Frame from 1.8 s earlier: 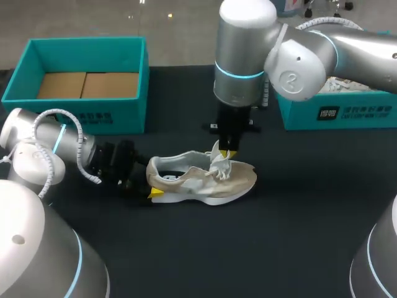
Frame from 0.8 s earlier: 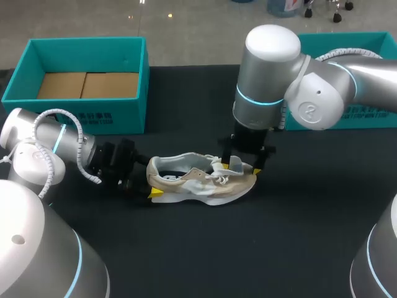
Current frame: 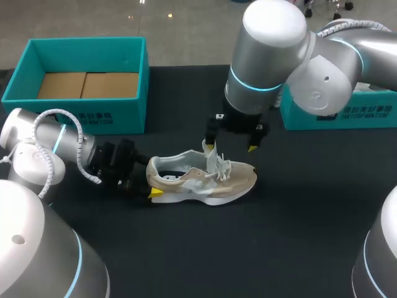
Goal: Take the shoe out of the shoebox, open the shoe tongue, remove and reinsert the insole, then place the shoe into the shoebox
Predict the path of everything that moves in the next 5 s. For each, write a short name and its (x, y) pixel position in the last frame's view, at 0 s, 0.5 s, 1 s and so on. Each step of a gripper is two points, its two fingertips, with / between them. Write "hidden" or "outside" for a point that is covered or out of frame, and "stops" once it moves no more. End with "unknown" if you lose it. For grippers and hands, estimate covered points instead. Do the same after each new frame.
right gripper: (211, 150)/(249, 151) (193, 155)/(226, 144) (194, 156)/(218, 134) (189, 161)/(206, 139) (183, 166)/(194, 143) (177, 171)/(182, 148) (174, 172)/(177, 149) (180, 174)/(184, 153) (184, 180)/(187, 163) (183, 183)/(186, 167) (183, 185)/(185, 172)

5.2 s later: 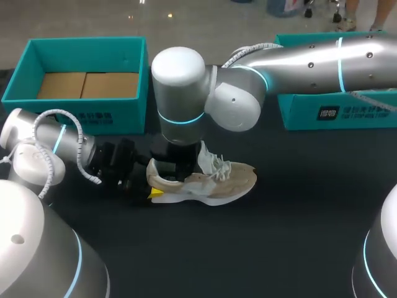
black insole with white logo: (200, 182) (200, 181) (200, 181) (200, 178) (198, 175) (192, 169) (179, 162) (177, 163) (177, 163) (177, 163) (174, 158)
right gripper: (182, 186)/(184, 174) (185, 183)/(186, 174) (187, 179)/(188, 174) (193, 173)/(195, 169) (195, 167)/(196, 163) (187, 159)/(189, 155) (176, 150)/(177, 147) (177, 153)/(177, 138) (178, 155)/(176, 142) (173, 158)/(172, 145) (169, 150)/(170, 143)

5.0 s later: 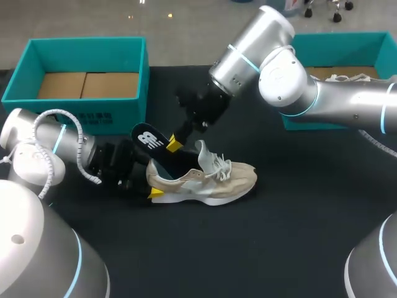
black insole with white logo: (174, 158) (167, 137) (165, 122) (164, 111) (170, 88) (184, 68) (186, 66) (189, 68) (213, 66) (229, 70) (238, 74)
right gripper: (169, 150)/(170, 143) (161, 127)/(162, 122) (159, 110)/(161, 106) (160, 99)/(161, 95) (168, 75)/(169, 73) (184, 52)/(184, 50) (185, 51)/(185, 49) (186, 53)/(187, 52) (211, 50)/(211, 48) (229, 53)/(229, 52) (236, 57)/(237, 55)

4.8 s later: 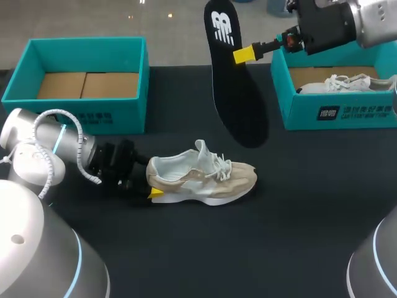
left gripper: (164, 193)/(166, 170) (164, 193)/(166, 170) (164, 194)/(167, 169) (163, 195)/(167, 168) (161, 194)/(166, 166) (158, 192)/(164, 164) (155, 188)/(162, 161) (154, 186)/(161, 159) (155, 186)/(162, 158) (154, 184)/(160, 157) (152, 182)/(158, 156)

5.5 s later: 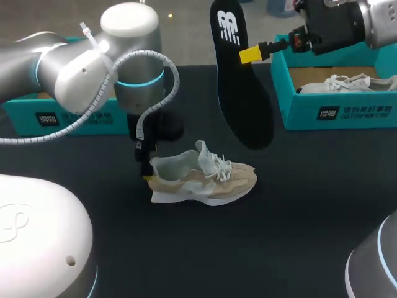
beige and white sneaker: (202, 178) (202, 178) (202, 178) (202, 178) (202, 178) (202, 178) (202, 178) (202, 178) (202, 178) (191, 178) (186, 170)
left gripper: (150, 181)/(156, 154) (149, 178)/(156, 151) (150, 178)/(157, 151) (156, 172)/(163, 146) (179, 166)/(184, 142) (185, 172)/(189, 148) (191, 172)/(194, 152) (191, 170)/(194, 157) (190, 169)/(192, 161) (184, 162)/(187, 156) (183, 150)/(188, 147)

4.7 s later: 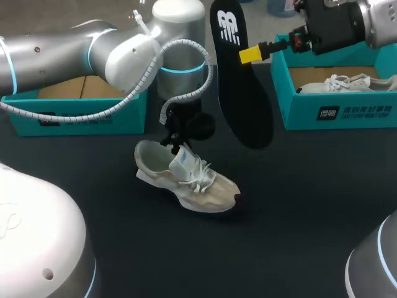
beige and white sneaker: (186, 178) (187, 165) (176, 169) (175, 168) (179, 166) (181, 165) (187, 160) (194, 160) (198, 163) stops
left gripper: (181, 159)/(184, 154) (185, 145)/(190, 142) (176, 150)/(181, 148) (179, 151)/(185, 150) (182, 150)/(189, 149) (185, 150)/(190, 150) (193, 147)/(198, 147) (202, 148)/(207, 148) (200, 147)/(213, 147) (193, 137)/(221, 135) (185, 126)/(220, 117)

